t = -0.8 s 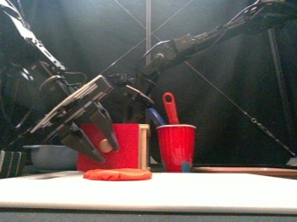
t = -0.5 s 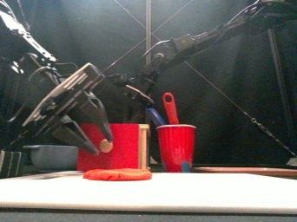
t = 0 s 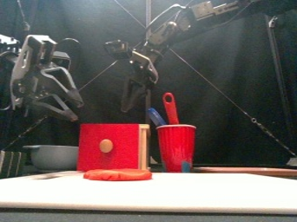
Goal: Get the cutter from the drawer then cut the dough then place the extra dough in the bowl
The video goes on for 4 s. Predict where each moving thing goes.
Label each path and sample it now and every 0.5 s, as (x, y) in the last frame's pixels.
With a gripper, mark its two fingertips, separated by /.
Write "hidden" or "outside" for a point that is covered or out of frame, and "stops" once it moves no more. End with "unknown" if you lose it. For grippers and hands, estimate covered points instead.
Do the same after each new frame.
round metal cutter with handle: hidden hidden hidden hidden (112, 133) (111, 127) (115, 111) (153, 104) (204, 107)
left gripper: (81, 106)/(76, 120) (76, 100)/(72, 114) (72, 99)/(67, 112) (71, 100)/(67, 113) (71, 101)/(66, 114) (70, 102)/(66, 115) (69, 103)/(65, 116) (71, 104)/(66, 117) (74, 105)/(69, 117)
right gripper: (123, 111)/(126, 112) (120, 122)/(128, 123) (117, 132)/(128, 133) (117, 134)/(124, 135) (116, 127)/(119, 127) (115, 116)/(118, 116) (119, 100)/(123, 100) (156, 91)/(161, 91) (206, 92)/(210, 91)

